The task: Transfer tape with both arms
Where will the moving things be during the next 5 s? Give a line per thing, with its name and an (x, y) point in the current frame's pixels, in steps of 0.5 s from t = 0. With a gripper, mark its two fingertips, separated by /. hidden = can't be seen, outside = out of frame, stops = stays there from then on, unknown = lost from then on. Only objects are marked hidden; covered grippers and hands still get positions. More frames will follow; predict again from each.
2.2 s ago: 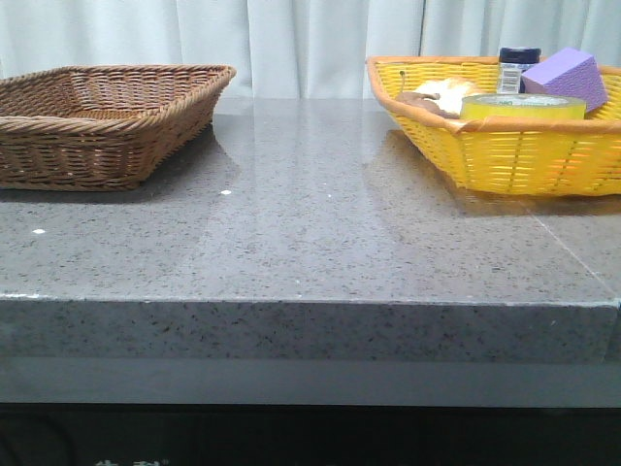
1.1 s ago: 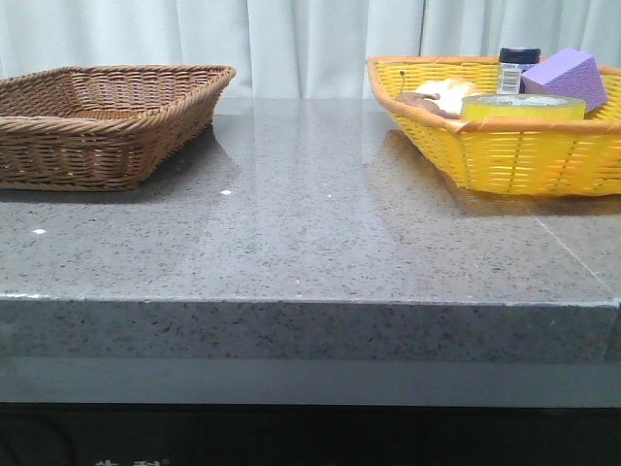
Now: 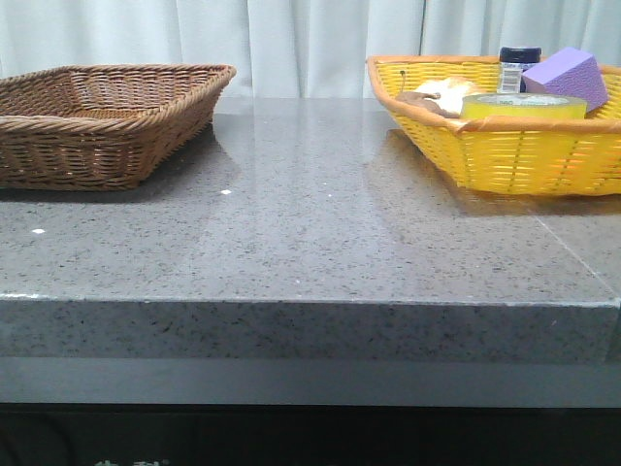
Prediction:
yellow tape roll: (524, 128) (524, 128) (524, 128) (524, 128) (524, 128) (525, 127) (527, 125) (535, 92) (479, 23) (332, 64) (251, 158)
robot's right gripper: outside outside outside outside (593, 18)/outside (553, 125)/outside (573, 128)/(600, 132) (585, 92)/(614, 95) outside (325, 52)/(353, 56) (285, 169)/(311, 168)

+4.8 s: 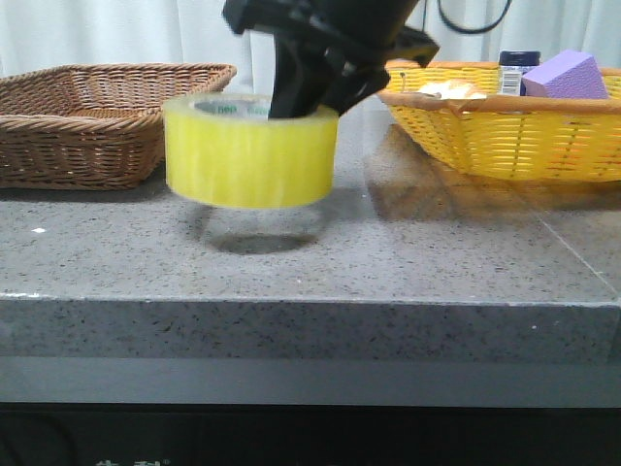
yellow tape roll: (250, 151) (252, 166) (254, 181) (255, 193) stops
robot's left gripper: outside outside outside outside outside outside outside outside (130, 49)/(202, 59) (207, 112)/(274, 129) (222, 168)/(285, 191)
robot's right gripper: (284, 147)/(311, 147) (277, 168)/(317, 166) (272, 8)/(299, 12) outside outside outside outside stops

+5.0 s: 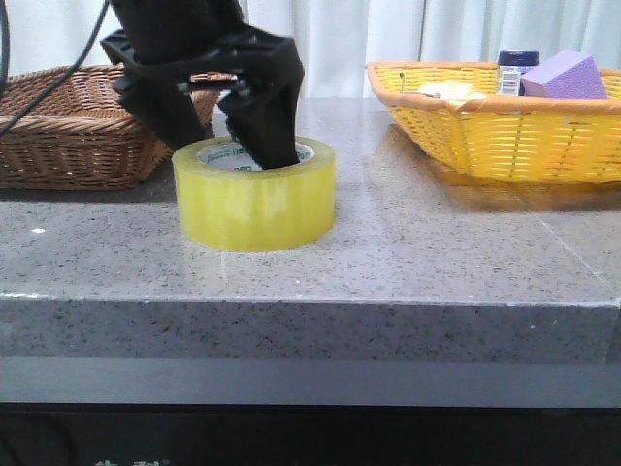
yellow tape roll: (255, 193) (259, 195) (282, 135) (252, 15) (93, 26) (71, 95) (62, 121) stops
robot's left gripper: (222, 168)/(284, 190) (234, 181)/(269, 195) (245, 147)/(262, 153) outside (22, 10)/(42, 13) (21, 106)/(48, 109) outside/(10, 11) outside outside outside outside

